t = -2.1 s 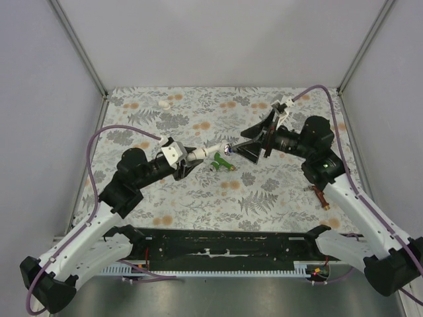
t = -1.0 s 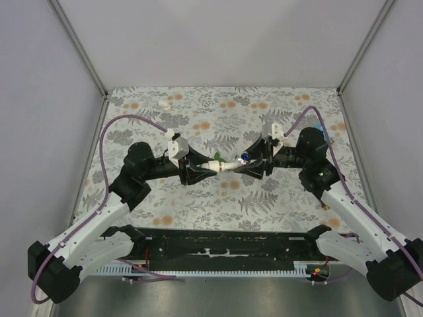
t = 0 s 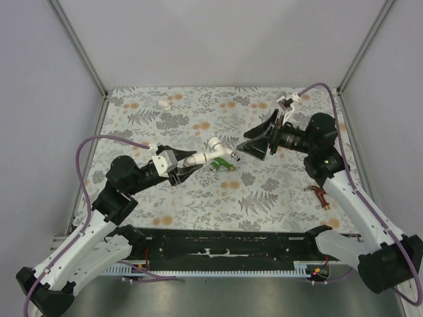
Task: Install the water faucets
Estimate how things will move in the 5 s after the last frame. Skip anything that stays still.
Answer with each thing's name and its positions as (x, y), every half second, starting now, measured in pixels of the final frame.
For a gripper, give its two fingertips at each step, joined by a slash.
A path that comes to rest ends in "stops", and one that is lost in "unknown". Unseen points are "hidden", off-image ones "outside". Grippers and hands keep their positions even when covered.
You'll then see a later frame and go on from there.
white faucet: (221, 150) (228, 151) (238, 154) (237, 156) (230, 153) (232, 152) (234, 155) (234, 155) (231, 155) (226, 153) (222, 149)
white elbow pipe fitting: (194, 160) (201, 157) (210, 156) (209, 158) (202, 157) (204, 154) (205, 158) (206, 157) (203, 157) (199, 155) (197, 151)
robot's left gripper: (197, 153)/(202, 164) (206, 153)/(211, 161) (213, 151)/(215, 159) (212, 152)/(214, 161) (199, 149)/(207, 171) (194, 148)/(205, 168) (204, 148)/(211, 169) (214, 154)/(216, 164) (209, 155)/(211, 166) (204, 150)/(209, 160) (204, 146)/(209, 156)
robot's right gripper: (238, 146)/(245, 134) (247, 166)/(255, 141) (241, 170)/(244, 143) (229, 160)/(229, 156) (225, 156)/(226, 154) (228, 154)/(228, 151) (229, 158)/(229, 155) (230, 158)/(230, 154) (227, 160)/(228, 158) (229, 162)/(231, 159) (224, 166)/(225, 163)

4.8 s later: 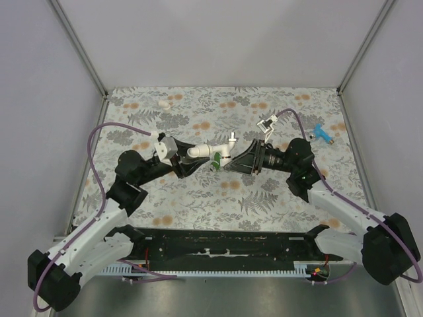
white faucet: (223, 150) (220, 147) (220, 145) (228, 148) (233, 156) (231, 158) (231, 159) (230, 159) (227, 159) (219, 149) (220, 153)
white elbow pipe fitting: (198, 151) (195, 150) (195, 150) (200, 152) (205, 157) (203, 165) (204, 166) (204, 166) (199, 166) (195, 159) (196, 161)
robot's left gripper: (204, 147)/(209, 157) (200, 145)/(206, 155) (199, 150)/(204, 159) (207, 149)/(211, 159) (213, 155)/(215, 165) (207, 156)/(210, 174) (209, 154)/(212, 177) (211, 162)/(212, 172) (204, 163)/(207, 173) (198, 153)/(203, 162) (199, 156)/(204, 166)
robot's right gripper: (225, 166)/(226, 163) (224, 164)/(224, 163) (231, 147)/(234, 139) (237, 172)/(244, 149) (230, 168)/(230, 150) (230, 164)/(229, 160) (230, 165)/(230, 160) (230, 164)/(230, 160) (224, 164)/(225, 163) (229, 159)/(234, 156) (230, 156)/(234, 153)

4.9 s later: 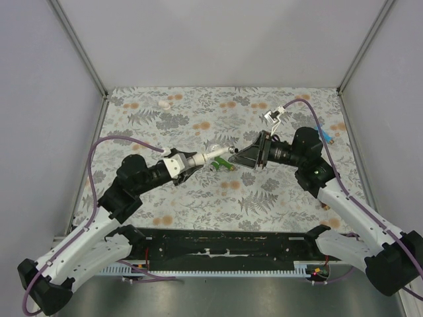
white faucet: (219, 152) (225, 162) (231, 160) (230, 163) (226, 164) (220, 153) (216, 147) (222, 154) (225, 157) (225, 156) (221, 154)
white elbow pipe fitting: (196, 160) (201, 166) (205, 164) (203, 165) (200, 166) (196, 160) (193, 156) (198, 162) (201, 165) (201, 164) (197, 163)
robot's left gripper: (198, 155)/(203, 164) (205, 160)/(209, 170) (209, 159)/(213, 169) (213, 162)/(215, 172) (204, 160)/(207, 170) (198, 151)/(203, 161) (194, 149)/(200, 157) (202, 157)/(206, 166) (205, 159)/(209, 169) (205, 158)/(209, 169) (201, 158)/(205, 168)
robot's right gripper: (230, 159)/(234, 156) (233, 152)/(240, 142) (244, 170)/(250, 147) (234, 168)/(233, 158) (227, 161)/(228, 160) (228, 163)/(231, 157) (223, 166)/(223, 162) (222, 152)/(227, 143) (236, 159)/(245, 139) (231, 169)/(234, 160) (227, 167)/(229, 166)

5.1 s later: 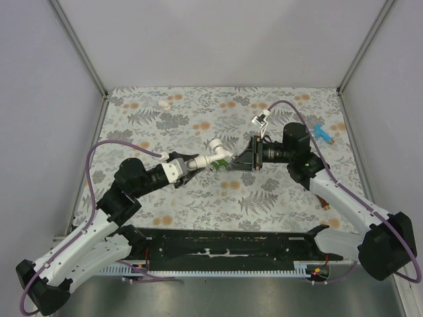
white faucet: (219, 153) (221, 154) (223, 161) (231, 164) (232, 170) (227, 171) (225, 168) (222, 156) (221, 155) (221, 154) (227, 158)
white elbow pipe fitting: (196, 163) (196, 162) (200, 164) (205, 167) (206, 170) (201, 170) (198, 168) (195, 162) (194, 162) (195, 162) (200, 164)
robot's left gripper: (200, 157)/(204, 166) (199, 156)/(204, 165) (203, 159)/(207, 169) (209, 161)/(212, 172) (213, 166)/(215, 177) (206, 165)/(209, 176) (202, 161)/(206, 172) (199, 154)/(204, 164) (198, 154)/(203, 164) (200, 154)/(204, 165) (204, 157)/(208, 168)
robot's right gripper: (227, 167)/(230, 165) (228, 164)/(231, 159) (234, 164)/(240, 147) (239, 171)/(244, 146) (232, 176)/(230, 161) (222, 168)/(222, 166) (225, 162)/(227, 153) (224, 171)/(226, 163) (221, 167)/(222, 163) (224, 169)/(227, 157) (221, 168)/(223, 158)

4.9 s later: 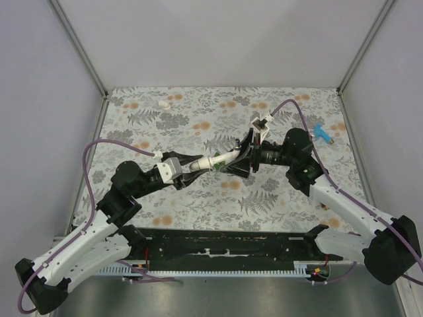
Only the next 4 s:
white faucet: (227, 158) (229, 157) (244, 140) (236, 124) (233, 120) stops
white elbow pipe fitting: (200, 164) (203, 162) (226, 139) (220, 121) (218, 118) stops
robot's left gripper: (204, 157)/(208, 168) (203, 156)/(208, 166) (168, 133)/(190, 145) (154, 131)/(179, 137) (150, 130)/(176, 136) (129, 131)/(157, 130) (113, 135)/(140, 130) (111, 135)/(138, 130) (119, 134)/(147, 130)
robot's right gripper: (222, 169)/(224, 156) (224, 162)/(225, 158) (245, 140)/(248, 141) (234, 124)/(237, 127) (239, 120)/(249, 129) (280, 120)/(293, 131) (308, 125)/(330, 129) (333, 144)/(362, 152) (338, 157)/(368, 166)

